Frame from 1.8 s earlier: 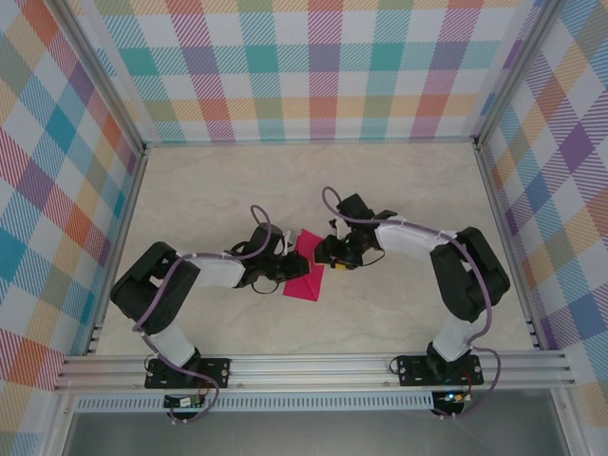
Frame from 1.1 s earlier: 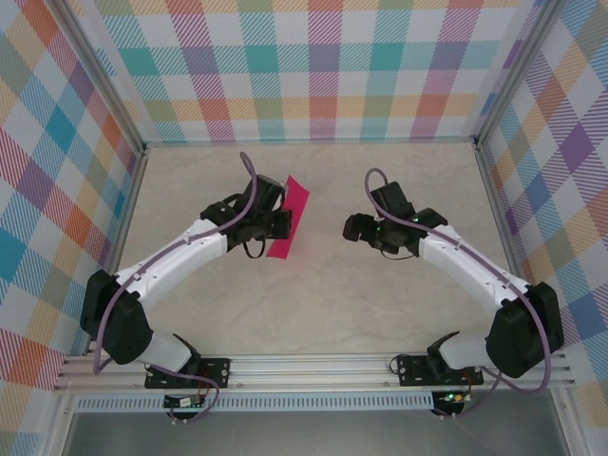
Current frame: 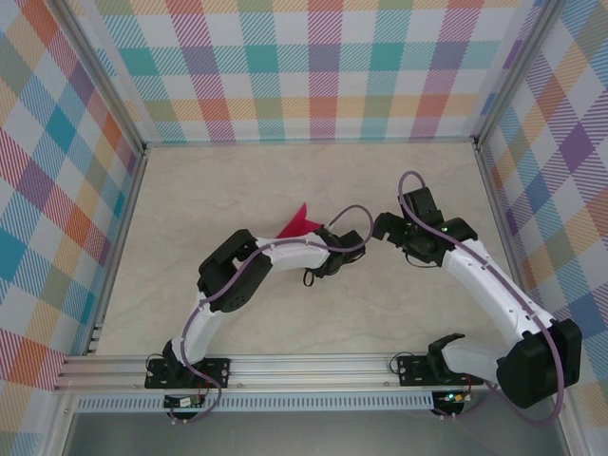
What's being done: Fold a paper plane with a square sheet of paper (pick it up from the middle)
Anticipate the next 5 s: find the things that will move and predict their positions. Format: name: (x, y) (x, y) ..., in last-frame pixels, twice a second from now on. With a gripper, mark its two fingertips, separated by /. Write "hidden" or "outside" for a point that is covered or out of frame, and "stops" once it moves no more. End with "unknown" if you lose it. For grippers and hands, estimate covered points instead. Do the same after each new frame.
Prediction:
red paper sheet: (295, 234) (301, 242) (306, 244) (306, 246) (308, 252) (316, 259) stops
robot's left gripper: (302, 254)/(303, 255) (303, 254)/(322, 261) (244, 243)/(269, 236) (214, 258)/(241, 242) (220, 257)/(246, 240) (241, 253)/(262, 240) (300, 254)/(308, 250) (308, 256)/(315, 252) stops
robot's right gripper: (381, 230)/(413, 245) (372, 221)/(403, 236) (316, 224)/(338, 231) (271, 249)/(286, 252) (278, 269)/(292, 267) (299, 271)/(319, 266) (332, 273)/(350, 283) (326, 273)/(341, 283) (324, 273)/(336, 282) (328, 274)/(334, 278) (324, 268)/(326, 270)

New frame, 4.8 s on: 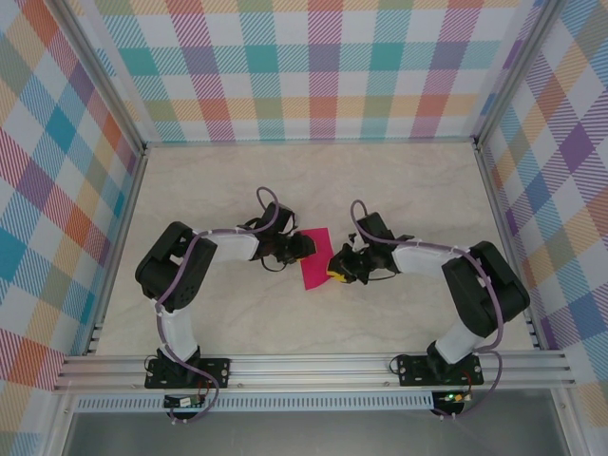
robot's left gripper: (309, 255)/(315, 253) (308, 256)/(314, 254) (308, 256)/(314, 254) (309, 242)/(315, 240) (309, 249)/(314, 247) (309, 249)/(314, 247) (309, 249)/(314, 247) (309, 249)/(314, 248) (308, 238)/(313, 237) (306, 247)/(310, 246) (306, 247)/(310, 246)
robot's right gripper: (327, 272)/(330, 275) (324, 267)/(328, 270) (327, 271)/(327, 272) (329, 273)/(329, 273) (327, 276)/(330, 278) (326, 286)/(328, 289) (324, 277)/(324, 277) (318, 271)/(318, 271) (315, 269)/(315, 269) (310, 267)/(310, 267) (308, 272)/(308, 272)

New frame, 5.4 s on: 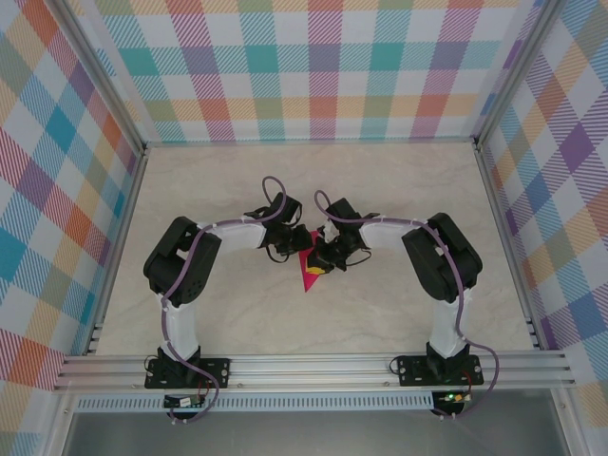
robot's left gripper: (306, 247)/(310, 246) (306, 248)/(310, 246) (306, 248)/(310, 246) (306, 248)/(310, 246) (306, 248)/(310, 246) (306, 248)/(310, 247) (285, 239)/(291, 236) (271, 247)/(276, 244) (279, 251)/(283, 248) (299, 263)/(299, 263) (302, 263)/(302, 263)

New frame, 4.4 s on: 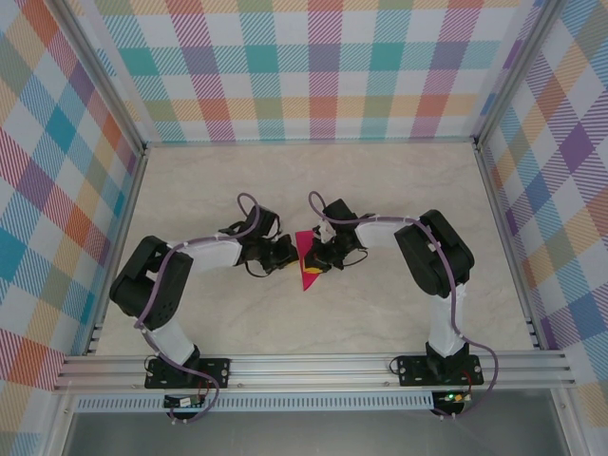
robot's right gripper: (305, 271)/(305, 271) (305, 271)/(305, 271) (306, 270)/(306, 270) (306, 268)/(306, 268) (313, 266)/(313, 266) (314, 268)/(314, 268) (314, 269)/(314, 269) (314, 269)/(314, 269) (314, 268)/(314, 268) (328, 257)/(328, 257) (320, 246)/(320, 246)

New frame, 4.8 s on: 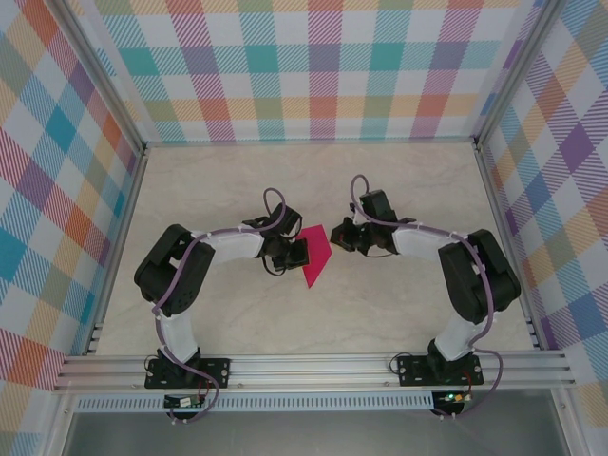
robot's right gripper: (330, 242)/(330, 242) (323, 256)/(323, 256) (337, 247)/(337, 247) (308, 276)/(308, 276) (307, 283)/(307, 283) (306, 286)/(306, 286) (307, 279)/(307, 279) (311, 278)/(311, 278) (316, 260)/(316, 260) (320, 263)/(320, 263) (323, 267)/(323, 267)

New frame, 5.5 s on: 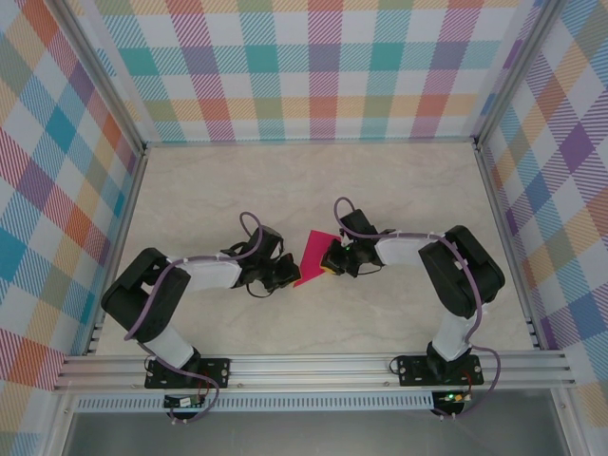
robot's left gripper: (299, 278)/(299, 278) (298, 281)/(298, 281) (298, 281)/(298, 281) (298, 281)/(298, 281) (297, 282)/(297, 282) (293, 280)/(297, 278) (295, 265)/(304, 262) (293, 265)/(302, 262) (290, 267)/(299, 264) (280, 263)/(296, 259) (283, 255)/(304, 262)
robot's right gripper: (323, 267)/(323, 267) (319, 262)/(319, 262) (304, 270)/(304, 270) (303, 277)/(303, 277) (320, 272)/(320, 272) (336, 262)/(339, 264) (326, 263)/(337, 273) (320, 263)/(327, 270) (316, 264)/(321, 269) (319, 264)/(319, 264) (320, 255)/(320, 255)

